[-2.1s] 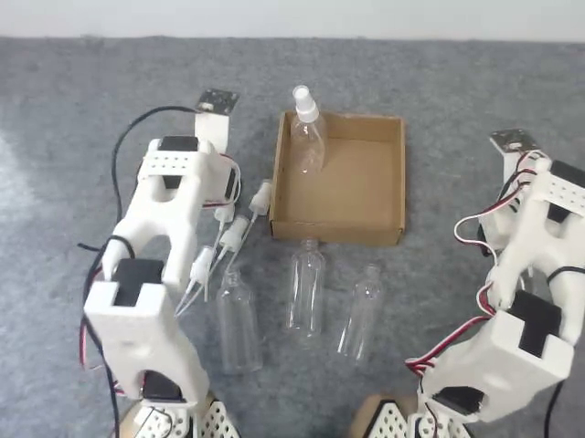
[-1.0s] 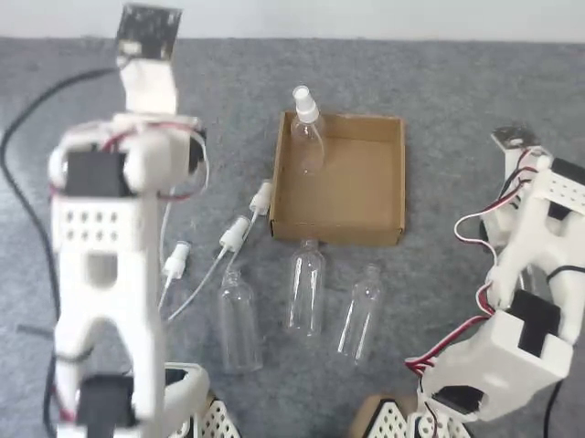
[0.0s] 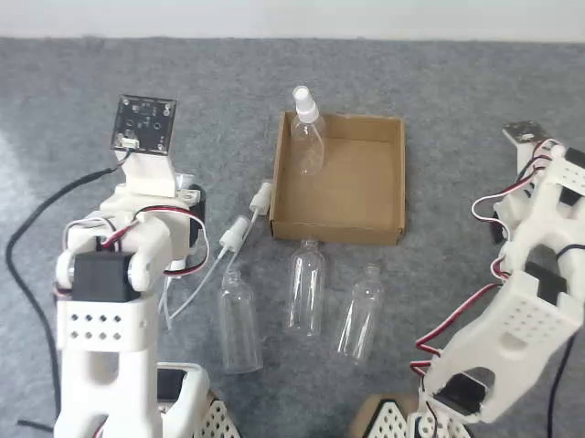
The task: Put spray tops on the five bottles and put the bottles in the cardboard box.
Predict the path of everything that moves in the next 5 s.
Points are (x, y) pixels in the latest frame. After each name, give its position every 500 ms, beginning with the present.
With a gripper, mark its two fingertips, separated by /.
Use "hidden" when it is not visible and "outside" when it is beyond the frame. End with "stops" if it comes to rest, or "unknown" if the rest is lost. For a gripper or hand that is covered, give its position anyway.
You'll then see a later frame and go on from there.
white spray top with tube: (175, 230) (173, 221) (122, 187) (159, 156) (195, 124) (194, 126) (187, 128) (222, 151) (234, 177) (241, 183) (254, 186)
clear plastic bottle: (526, 237) (512, 190) (327, 192) (293, 222) (259, 252) (259, 252) (259, 252) (259, 252) (266, 233) (271, 229) (278, 225)
left gripper: (172, 193)/(194, 195) (168, 181)/(191, 181) (99, 153)/(129, 146) (134, 115)/(163, 109) (170, 77)/(197, 71) (169, 77)/(197, 73) (161, 79)/(189, 74) (204, 110)/(229, 107) (218, 140)/(241, 137) (225, 150)/(247, 147) (238, 154)/(261, 154)
right gripper: (499, 241)/(541, 232) (488, 175)/(534, 166) (307, 210)/(352, 181) (266, 234)/(306, 199) (224, 257)/(261, 217) (224, 257)/(261, 217) (224, 257)/(261, 217) (224, 256)/(261, 216) (230, 237)/(262, 200) (240, 228)/(268, 191) (252, 225)/(277, 187)

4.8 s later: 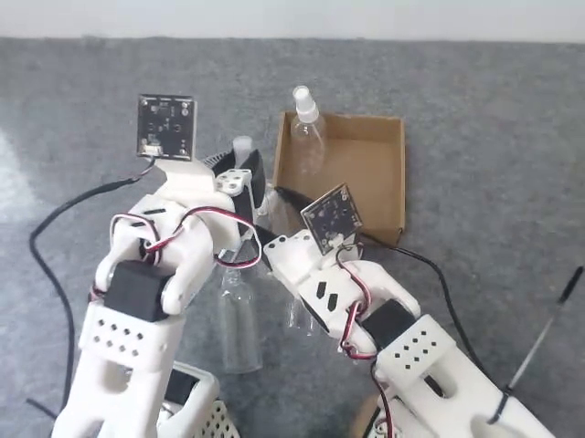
white spray top with tube: (250, 183) (261, 190) (270, 176) (279, 160) (289, 143) (268, 129) (277, 138) (347, 105) (385, 83) (382, 92) (380, 95)
clear plastic bottle: (276, 225) (282, 225) (286, 215) (292, 203) (299, 191) (281, 182) (283, 187) (341, 151) (375, 126) (374, 131) (372, 133)
left gripper: (233, 151)/(256, 150) (246, 159)/(269, 160) (253, 178)/(282, 178) (221, 181)/(263, 185) (189, 184)/(243, 191) (211, 201)/(274, 224) (226, 209)/(292, 239) (209, 213)/(251, 224) (174, 216)/(195, 214) (151, 215)/(165, 213) (152, 217)/(166, 214)
right gripper: (249, 224)/(275, 187) (258, 226)/(279, 187) (269, 217)/(291, 176) (269, 194)/(300, 162) (270, 172)/(309, 147) (250, 162)/(292, 141) (255, 168)/(299, 146) (323, 125)/(368, 113) (362, 97)/(403, 93) (359, 104)/(398, 99) (357, 108)/(395, 102)

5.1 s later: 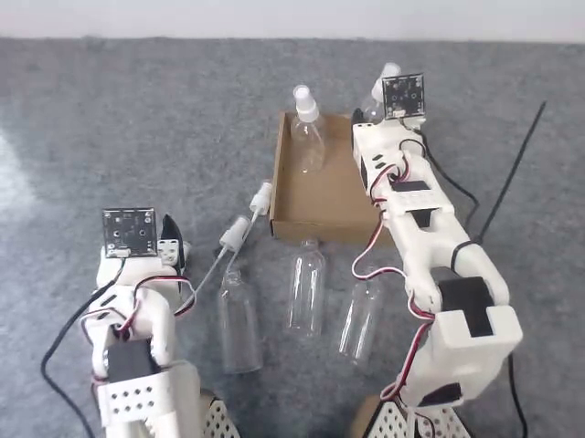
white spray top with tube: (379, 96) (380, 96) (391, 95) (403, 94) (404, 93) (406, 92) (394, 90) (404, 89) stops
right gripper: (356, 109)/(395, 102) (356, 109)/(395, 102) (359, 110)/(401, 103) (362, 111)/(407, 105) (361, 114)/(412, 104) (360, 112)/(412, 101) (348, 117)/(400, 101) (340, 122)/(393, 102) (358, 108)/(413, 98) (358, 123)/(411, 115) (346, 178)/(400, 164)

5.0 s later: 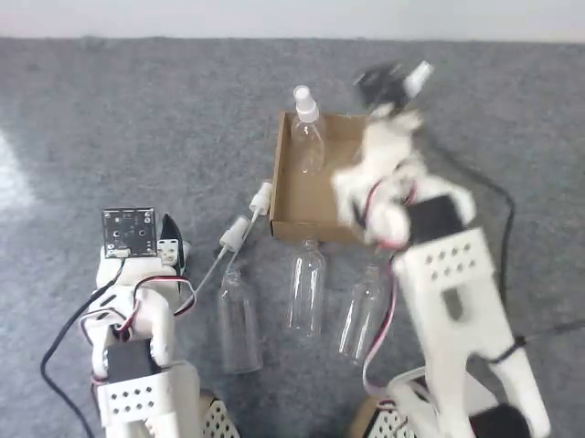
white spray top with tube: (408, 90) (408, 91) (409, 94) (409, 95) hidden hidden hidden (409, 82) (399, 75) (388, 84) (384, 99)
clear plastic bottle: (377, 135) (377, 135) (377, 136) (377, 136) (378, 138) (379, 139) (391, 128) (378, 139) (380, 124) (378, 129) (378, 141)
right gripper: (346, 178)/(400, 164) (347, 205)/(402, 192) (354, 160)/(408, 151) (361, 133)/(412, 126) (367, 134)/(415, 127) (374, 135)/(418, 128) (381, 114)/(425, 114) (361, 120)/(406, 109) (366, 101)/(409, 89) (361, 108)/(401, 92) (359, 120)/(397, 107)

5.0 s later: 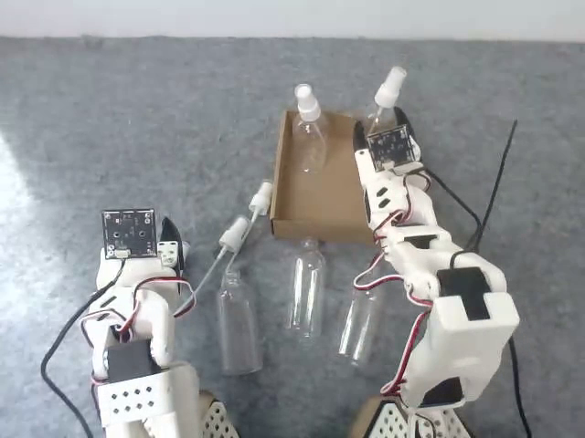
white spray top with tube: (384, 99) (384, 99) (385, 97) (389, 96) (392, 95) (389, 104) (391, 115) (391, 115) hidden hidden (391, 115)
right gripper: (359, 120)/(397, 107) (358, 119)/(396, 106) (360, 117)/(397, 103) (363, 116)/(403, 101) (364, 115)/(406, 99) (363, 123)/(404, 108) (363, 122)/(407, 108) (375, 84)/(424, 67) (352, 117)/(408, 96) (335, 198)/(391, 181) (336, 281)/(387, 272)

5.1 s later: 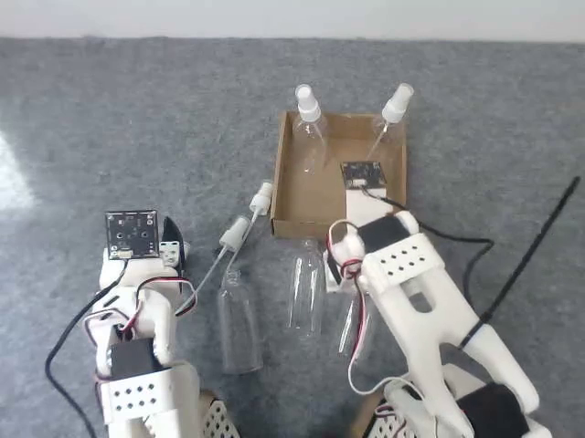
clear plastic bottle: (361, 316) (363, 315) (400, 304) (500, 297) (551, 300) (556, 291) (556, 285) (556, 283) (557, 284) (551, 273) (550, 264)
white spray top with tube: (170, 280) (170, 280) (170, 280) (170, 280) (170, 280) (170, 280) (170, 280) hidden hidden (175, 246) (175, 246)
left gripper: (153, 219)/(167, 216) (153, 219)/(167, 216) (153, 218)/(169, 216) (158, 218)/(177, 219) (164, 232)/(184, 235) (167, 250)/(187, 254) (169, 257)/(189, 261) (163, 240)/(183, 243) (154, 212)/(174, 214) (168, 204)/(188, 206) (177, 206)/(198, 208)
right gripper: (336, 297)/(386, 290) (342, 306)/(386, 300) (383, 296)/(420, 293) (478, 283)/(517, 277) (521, 283)/(562, 274) (526, 273)/(566, 264) (526, 272)/(567, 262) (527, 272)/(567, 262) (530, 268)/(569, 258) (522, 256)/(562, 246) (520, 256)/(560, 246)

